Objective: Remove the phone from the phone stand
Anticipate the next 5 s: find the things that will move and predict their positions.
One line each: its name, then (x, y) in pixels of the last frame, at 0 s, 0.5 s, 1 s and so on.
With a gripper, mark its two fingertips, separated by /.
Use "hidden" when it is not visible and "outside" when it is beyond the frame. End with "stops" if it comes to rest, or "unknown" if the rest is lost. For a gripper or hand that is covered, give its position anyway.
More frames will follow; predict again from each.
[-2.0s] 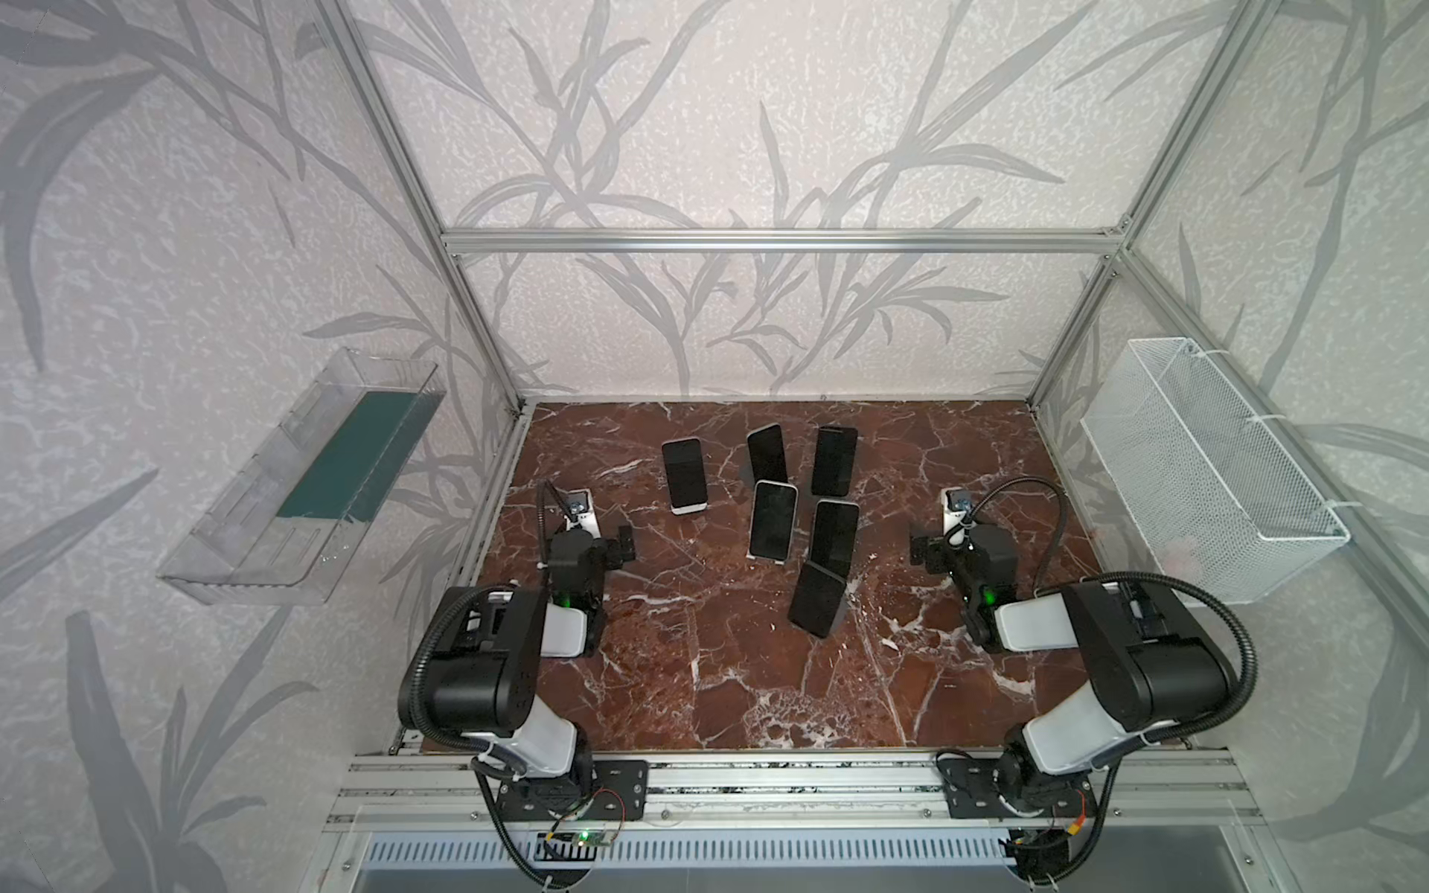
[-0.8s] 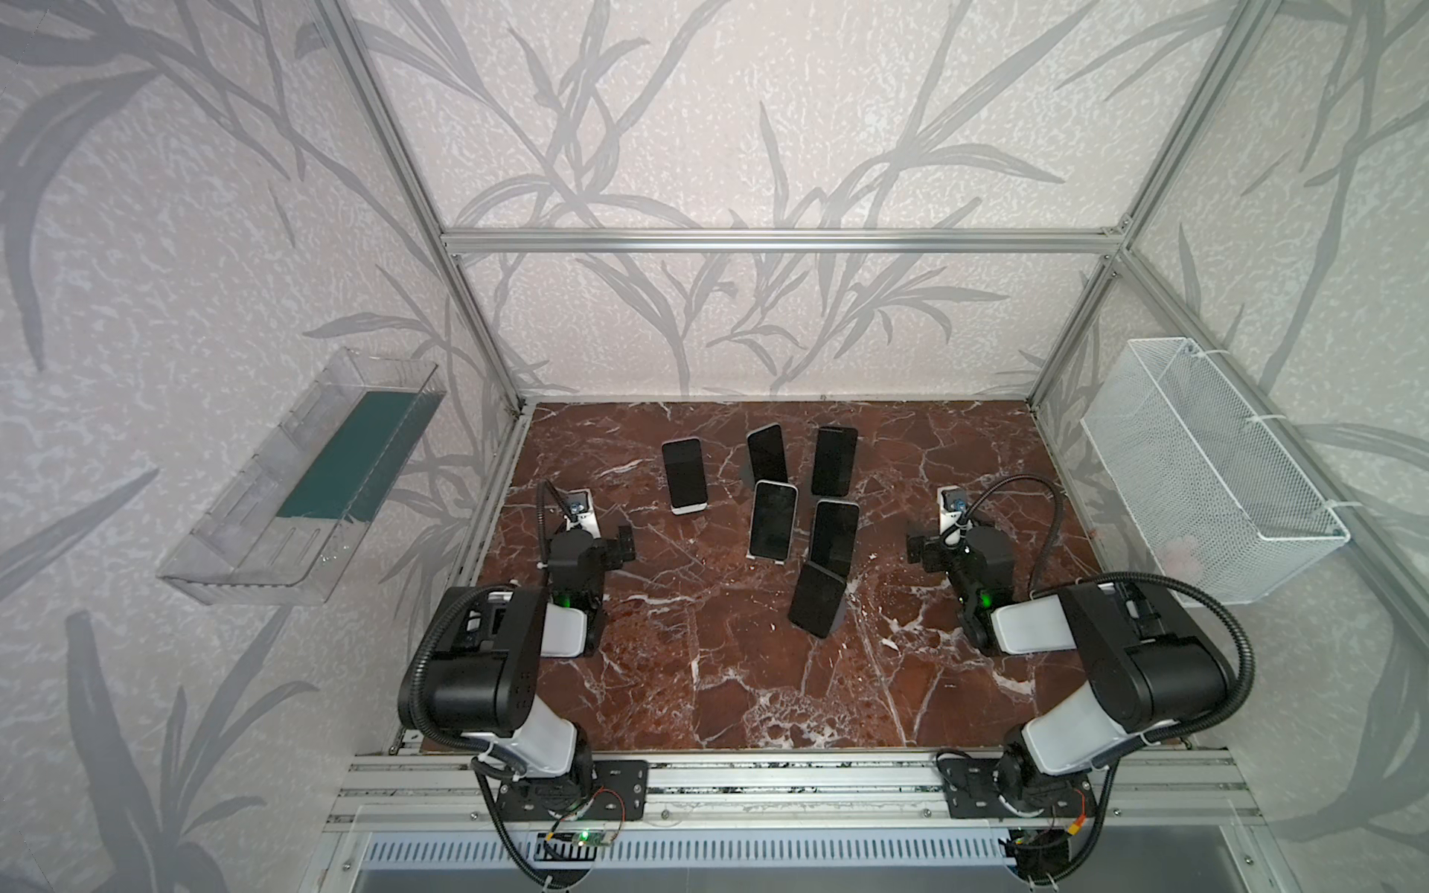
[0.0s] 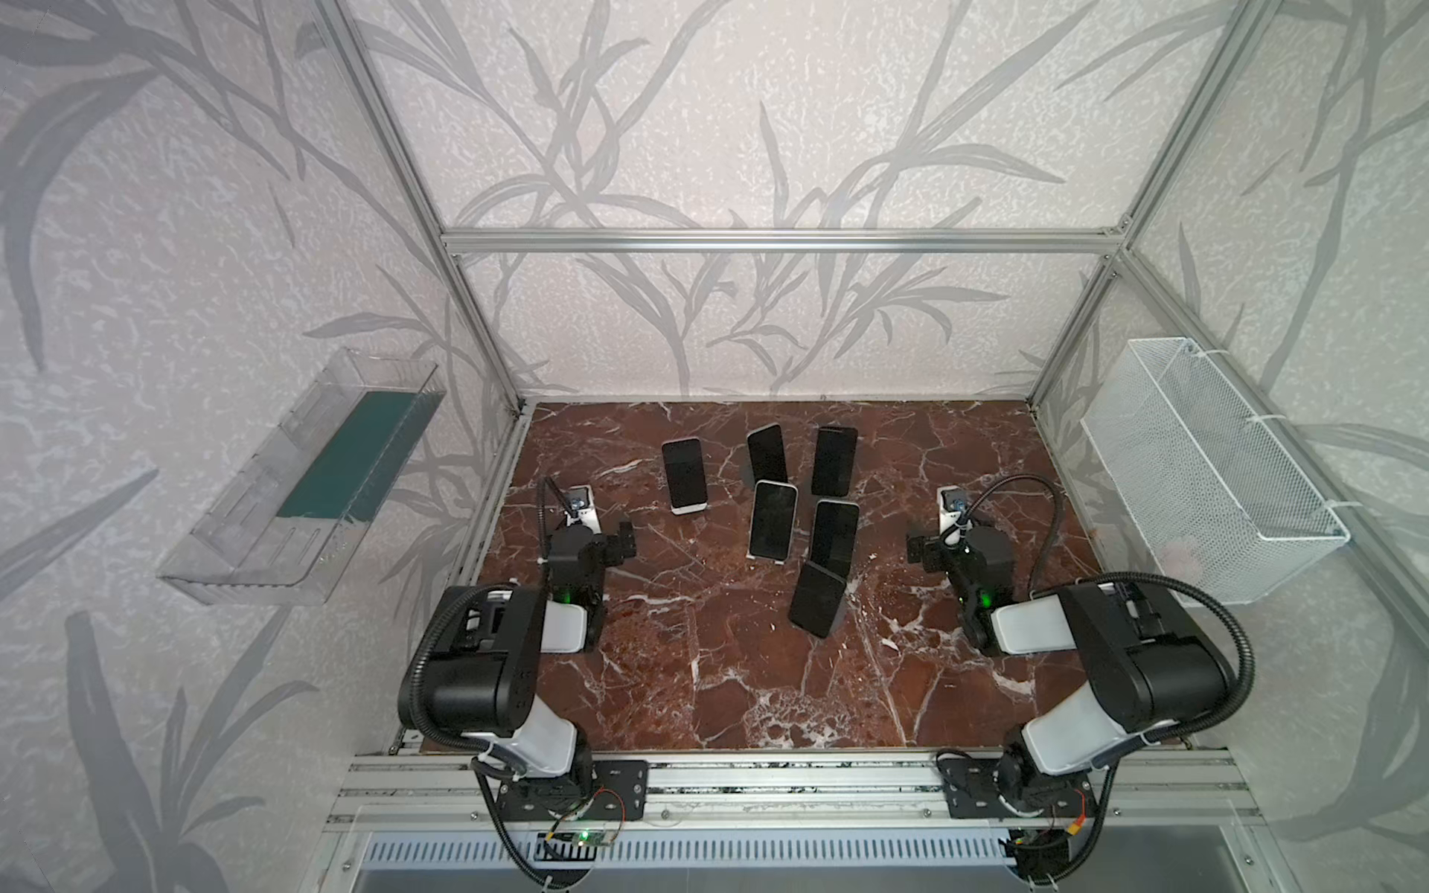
robot's left gripper: (568, 519)/(621, 514) (565, 522)/(618, 516) (556, 488)/(612, 481) (550, 467)/(587, 431) (567, 443)/(592, 419) (726, 439)/(773, 449) (786, 535)/(834, 572) (780, 567)/(833, 603) (777, 581)/(827, 613) (785, 574)/(836, 606) (795, 568)/(846, 601)
robot's right gripper: (910, 520)/(962, 511) (912, 520)/(965, 512) (913, 515)/(965, 507) (969, 455)/(1018, 478) (903, 504)/(943, 514) (876, 520)/(923, 524) (924, 510)/(973, 524) (926, 526)/(970, 545) stops

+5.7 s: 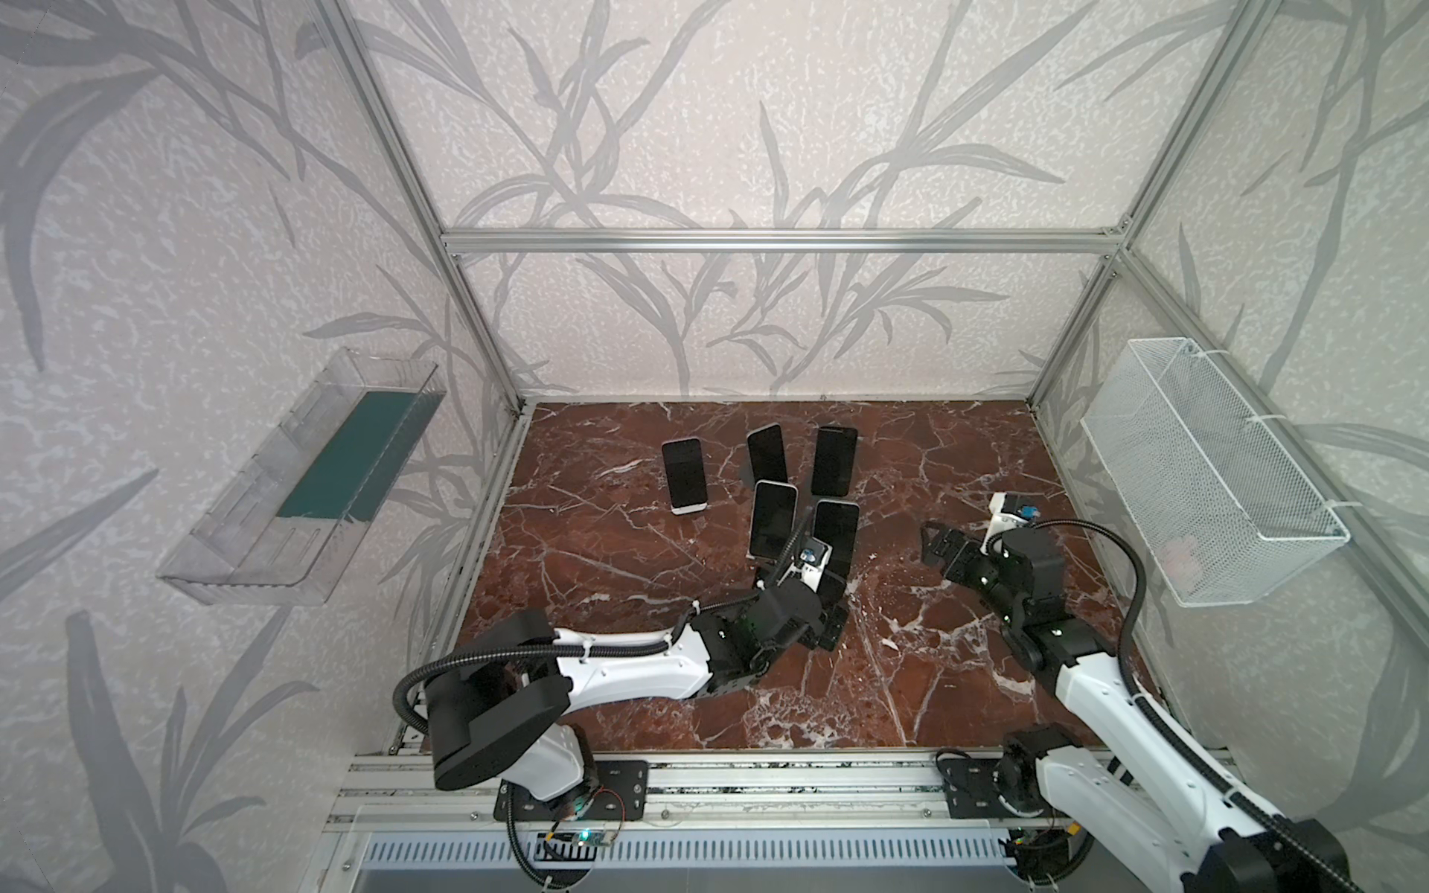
black phone: (817, 598) (817, 598) (817, 598) (817, 598) (803, 587) (755, 551) hidden (625, 478) (617, 481) stops
robot's left gripper: (795, 570)/(846, 600) (801, 569)/(850, 597) (803, 571)/(844, 595) (803, 571)/(839, 595) (797, 562)/(834, 586) (715, 497)/(758, 510) (622, 458)/(665, 459) (610, 442)/(646, 440) (602, 456)/(636, 458) (603, 457)/(636, 459) (610, 478)/(643, 478)

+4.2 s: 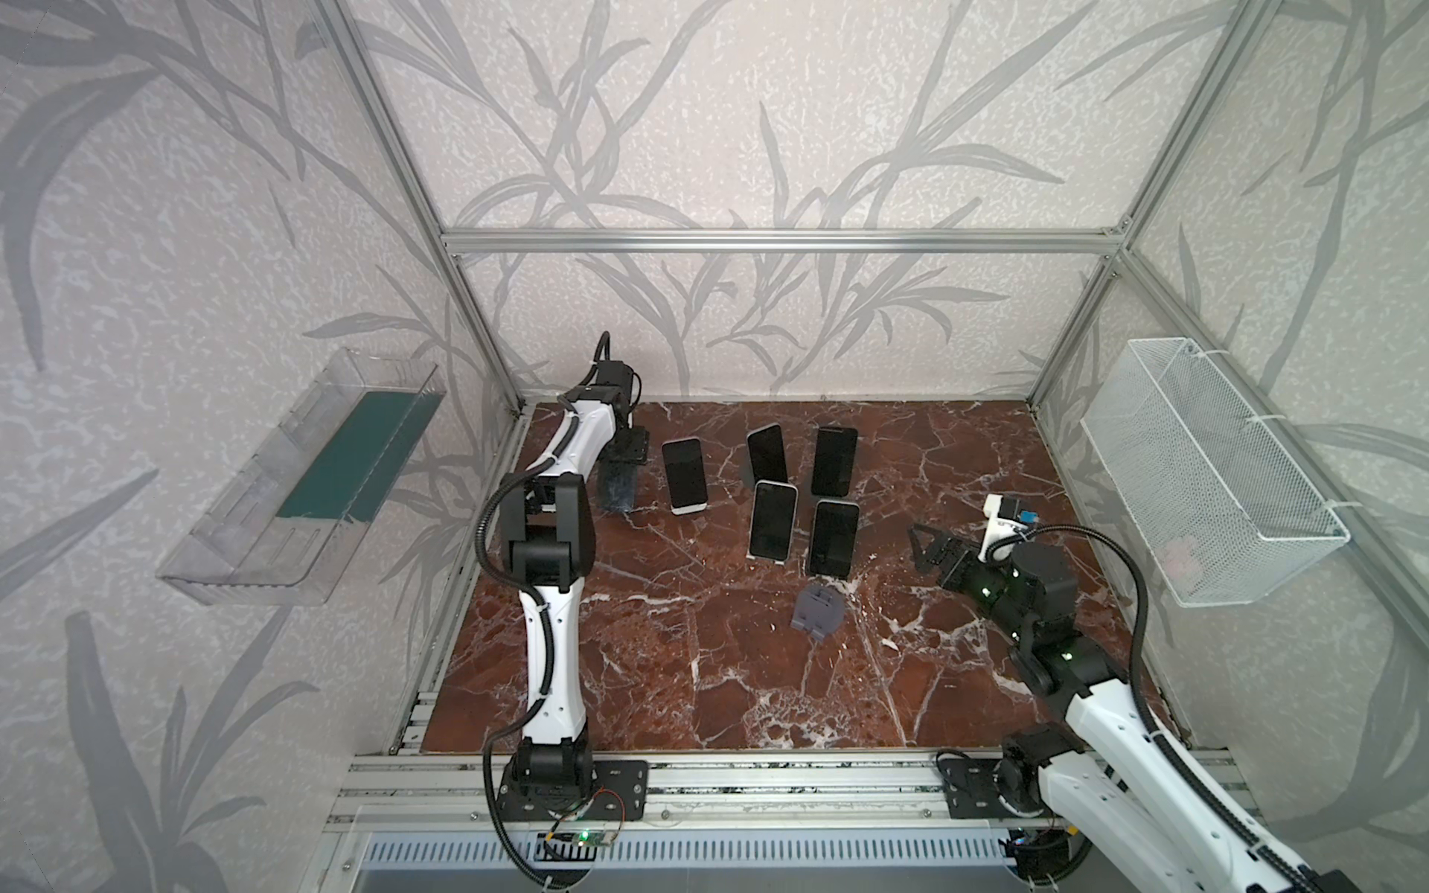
robot's left gripper: (603, 455)/(637, 457) (604, 460)/(637, 462) (612, 482)/(645, 481) (613, 483)/(649, 481) (601, 457)/(640, 455) (599, 459)/(643, 447) (584, 448)/(625, 429) (605, 453)/(641, 434) (605, 452)/(642, 435) (616, 450)/(651, 434) (624, 451)/(659, 436)
robot's right gripper: (910, 526)/(947, 537) (907, 528)/(944, 539) (901, 531)/(939, 541) (900, 532)/(938, 543) (899, 533)/(937, 544) (907, 536)/(948, 551) (879, 555)/(933, 567) (798, 572)/(855, 584) (792, 584)/(847, 597) (811, 592)/(868, 600) (825, 607)/(881, 598)

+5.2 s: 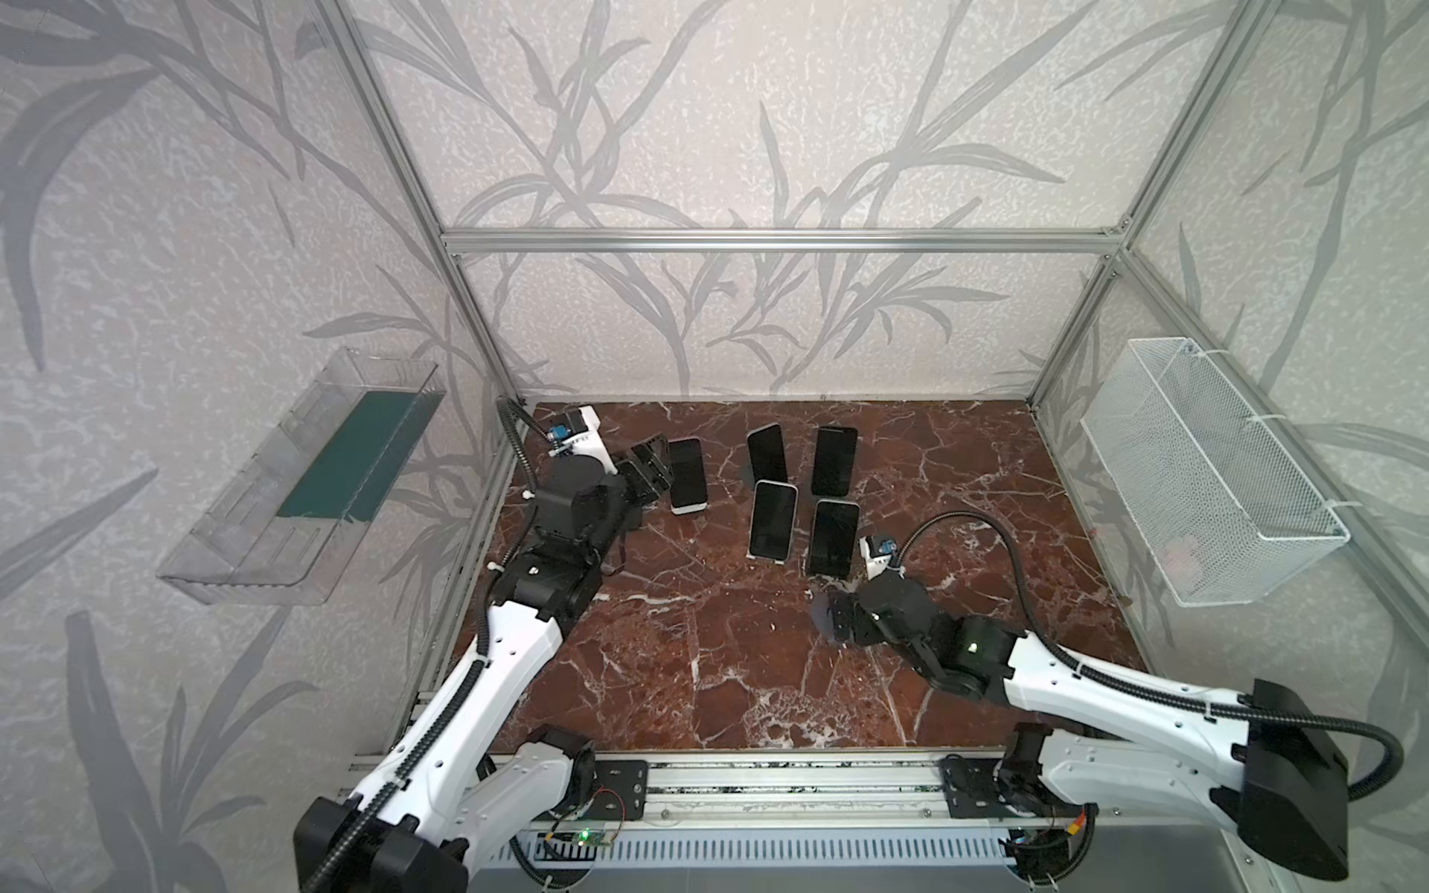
purple-grey phone stand: (833, 614) (835, 612) (837, 609) (909, 623) (931, 524) (922, 482) (919, 490) stops
robot's left gripper: (629, 452)/(665, 437) (635, 454)/(671, 440) (635, 454)/(671, 440) (635, 453)/(671, 439) (645, 455)/(680, 442) (655, 459)/(690, 446) (662, 460)/(698, 449) (671, 461)/(708, 451) (717, 477)/(759, 478) (767, 508)/(810, 515) (795, 524)/(849, 535)
robot's right gripper: (829, 597)/(883, 584) (822, 613)/(864, 602) (836, 613)/(866, 606) (905, 623)/(938, 623) (940, 504)/(972, 513) (910, 475)/(938, 479) (898, 482)/(940, 490) (874, 506)/(913, 513) (902, 535)/(943, 542) (936, 545)/(979, 560) (939, 548)/(980, 568)

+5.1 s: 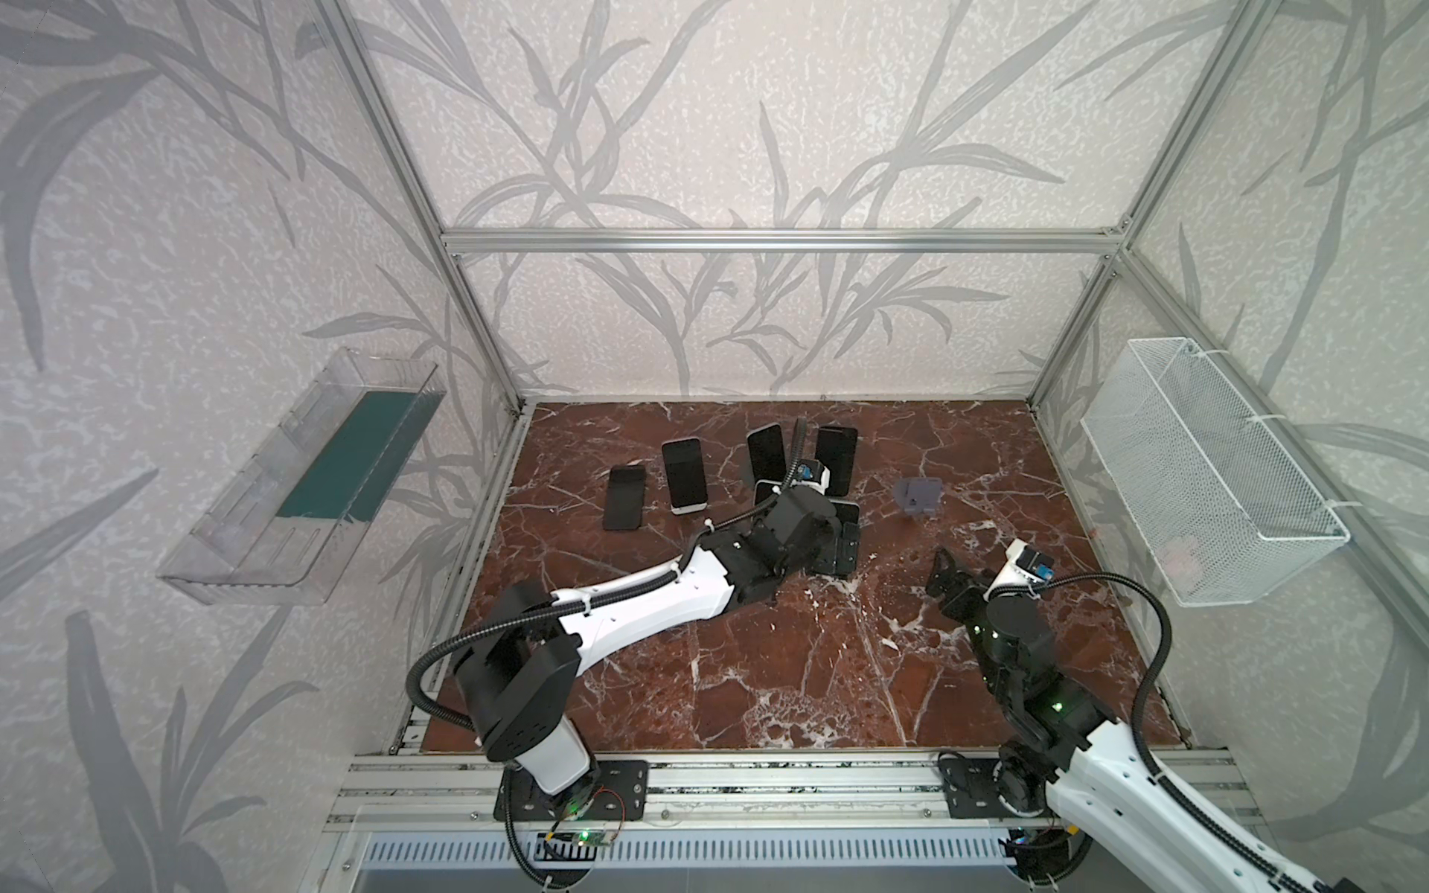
robot's left gripper: (803, 522)/(857, 534) (809, 524)/(865, 539) (817, 531)/(870, 548) (811, 525)/(864, 542) (813, 524)/(864, 540) (816, 519)/(863, 530) (819, 518)/(860, 527) (822, 517)/(860, 526) (834, 517)/(872, 529) (821, 496)/(861, 511) (699, 454)/(742, 459)

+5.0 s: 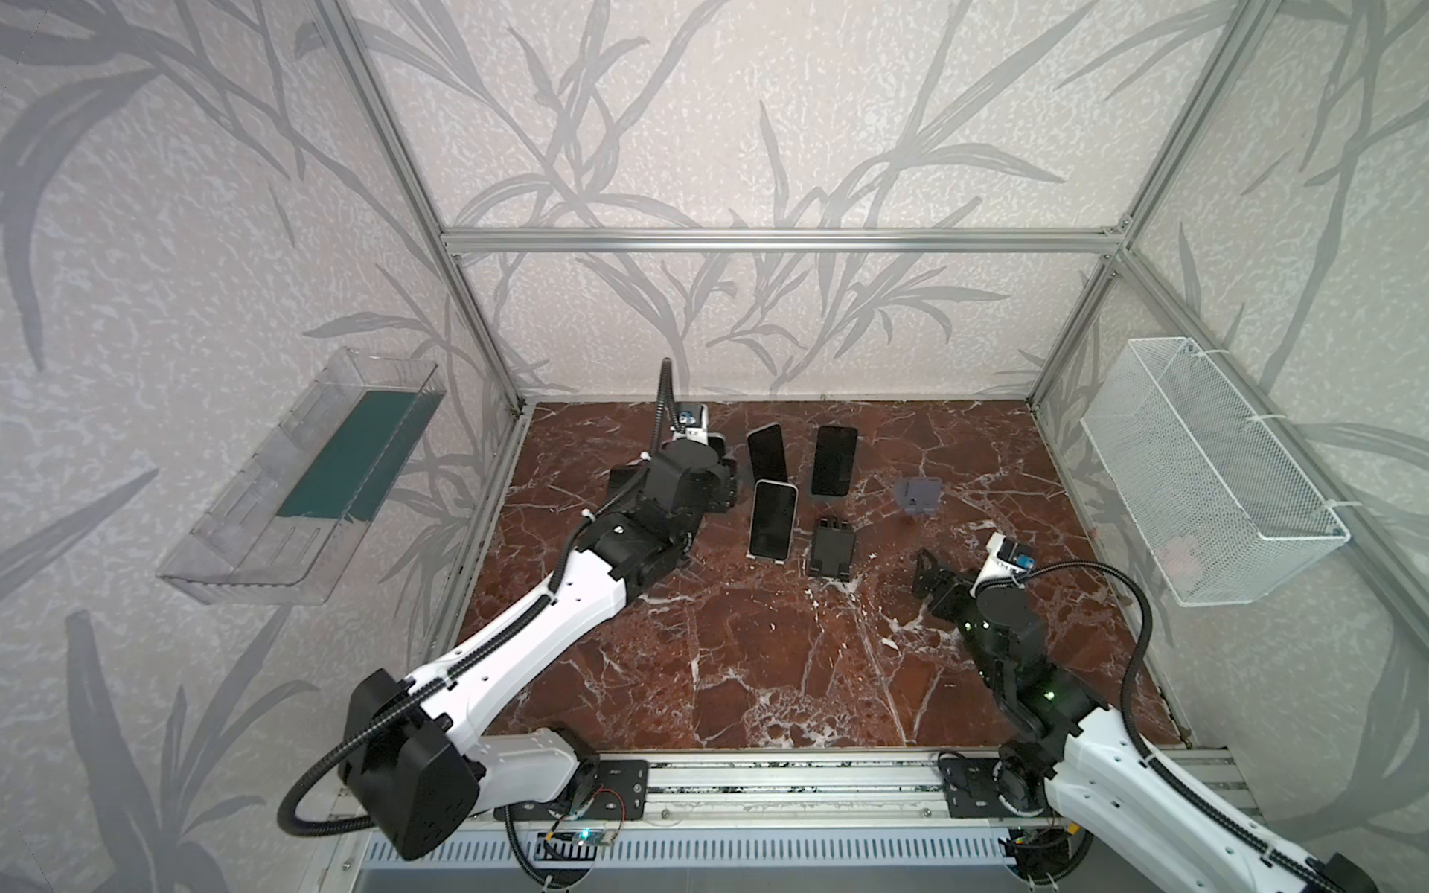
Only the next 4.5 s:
black phone: hidden (605, 488) (578, 490) (572, 496) (575, 500) (578, 505) (580, 509) (580, 509) (580, 509) hidden
robot's left gripper: (687, 454)/(730, 458) (569, 480)/(609, 467) (545, 469)/(585, 462) (549, 473)/(586, 471) (561, 479)/(596, 479) (562, 486)/(597, 487) (565, 496)/(602, 496) (564, 499)/(603, 498) (544, 413)/(591, 405) (629, 448)/(671, 431)

